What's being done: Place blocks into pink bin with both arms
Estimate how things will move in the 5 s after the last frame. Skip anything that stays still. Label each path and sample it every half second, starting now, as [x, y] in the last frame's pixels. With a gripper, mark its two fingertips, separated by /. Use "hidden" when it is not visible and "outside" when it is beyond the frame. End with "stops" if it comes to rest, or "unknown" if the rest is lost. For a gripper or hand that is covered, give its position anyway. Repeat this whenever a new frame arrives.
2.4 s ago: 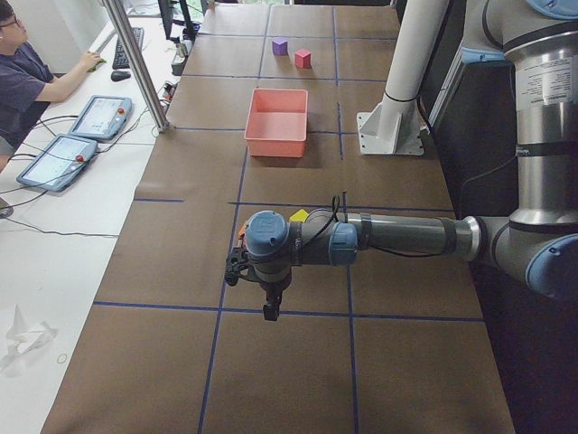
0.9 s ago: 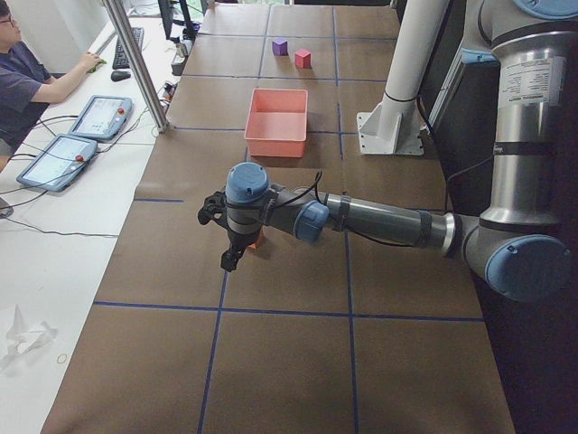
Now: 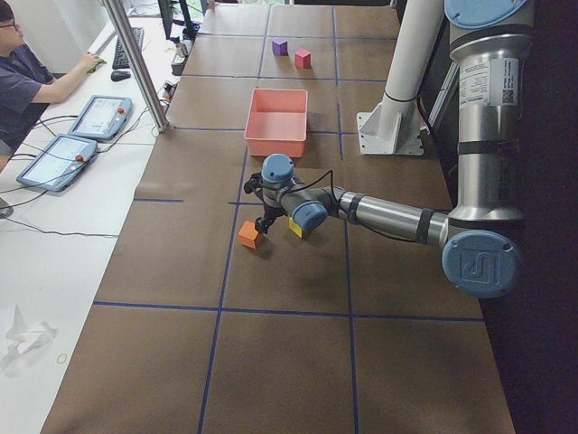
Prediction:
yellow block: [301, 223] [301, 223] [301, 223] [301, 223] [300, 216] [295, 179] [289, 139] [284, 110] [280, 131] stops
robot's left gripper: [266, 232]/[285, 216] [285, 229]/[303, 213] [293, 228]/[310, 212] [298, 232]/[314, 216] [298, 224]/[309, 214] [288, 185]/[296, 175] [278, 137]/[284, 127] [284, 119]/[289, 106] [286, 121]/[292, 106] stops
robot's right gripper: outside outside outside outside outside outside [299, 2]/outside [297, 13]/[288, 7] [294, 29]/[285, 24] [288, 40]/[278, 34] [287, 47]/[277, 41]

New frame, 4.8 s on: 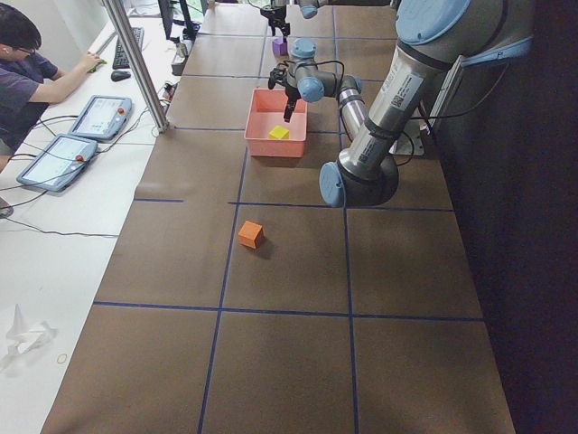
purple block: [280, 46] [280, 46] [278, 46] [273, 45] [271, 56] [268, 67] [281, 89] [284, 113] [285, 125] stops
robot's left gripper: [287, 122]/[293, 107] [287, 124]/[293, 108] [287, 127]/[294, 112] [278, 136]/[290, 123] [257, 158]/[274, 146] [239, 184]/[260, 173] [236, 200]/[258, 188] [235, 219]/[255, 205] [231, 239]/[246, 221] [238, 244]/[252, 225] [250, 244]/[262, 225]
robot's right gripper: [287, 44]/[277, 38] [288, 49]/[279, 44] [286, 51]/[280, 47] [278, 52]/[275, 48] [272, 55]/[272, 52] [270, 71]/[273, 66] [282, 95]/[287, 90] [285, 100]/[293, 91] stops

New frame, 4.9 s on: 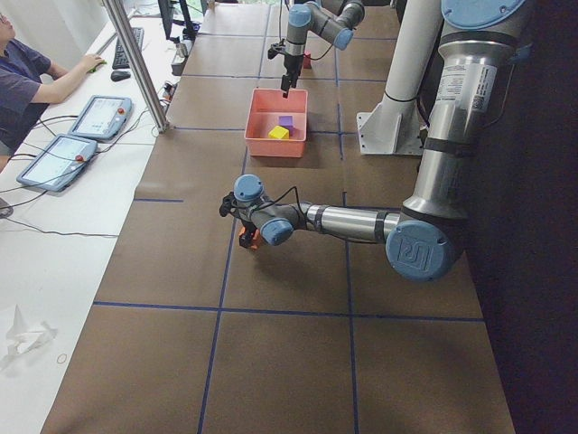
orange block: [251, 234] [248, 206] [245, 177] [252, 142] [265, 112] [275, 110] [285, 109] stops
robot's left gripper: [249, 245]/[261, 225] [252, 234]/[260, 222] [246, 197]/[254, 185] [250, 148]/[254, 136] [268, 118]/[271, 107] [270, 110]/[274, 94] [270, 110]/[275, 95] [271, 112]/[275, 97] [272, 114]/[276, 99] [272, 116]/[277, 101] [272, 120]/[278, 105]
robot's right gripper: [287, 99]/[295, 89] [287, 98]/[294, 88] [285, 85]/[289, 76] [284, 61]/[282, 52] [287, 44]/[282, 35] [296, 42]/[288, 34] [306, 47]/[296, 40] [313, 56]/[302, 50] [313, 58]/[302, 52] [311, 61]/[301, 55] [308, 63]/[301, 59]

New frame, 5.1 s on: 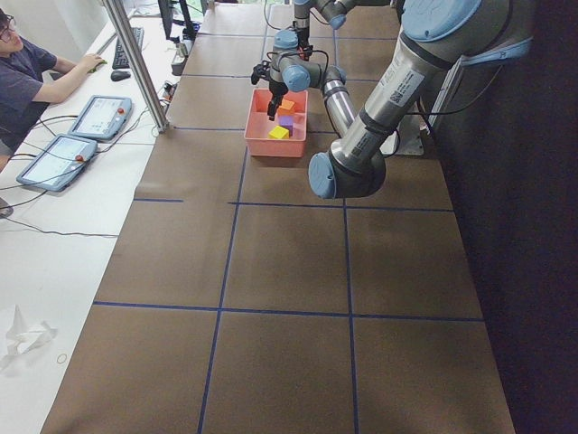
red block: [301, 55] [293, 62] [286, 69] [278, 79] [270, 98] [261, 117] stops
robot's left gripper: [272, 121]/[278, 107] [260, 138]/[273, 124] [241, 167]/[259, 153] [236, 201]/[254, 184] [248, 242]/[264, 220] [257, 278]/[270, 251] [274, 302]/[284, 272] [278, 304]/[287, 273] [278, 306]/[288, 275] [284, 315]/[292, 283] [290, 317]/[298, 285]
robot's right gripper: [308, 64]/[301, 59] [302, 67]/[297, 62] [289, 72]/[288, 66] [280, 88]/[282, 81] [270, 102]/[275, 91] [260, 86]/[263, 75] [252, 59]/[252, 49] [259, 33]/[256, 24] [288, 11]/[284, 3] [307, 2]/outside [310, 1]/outside

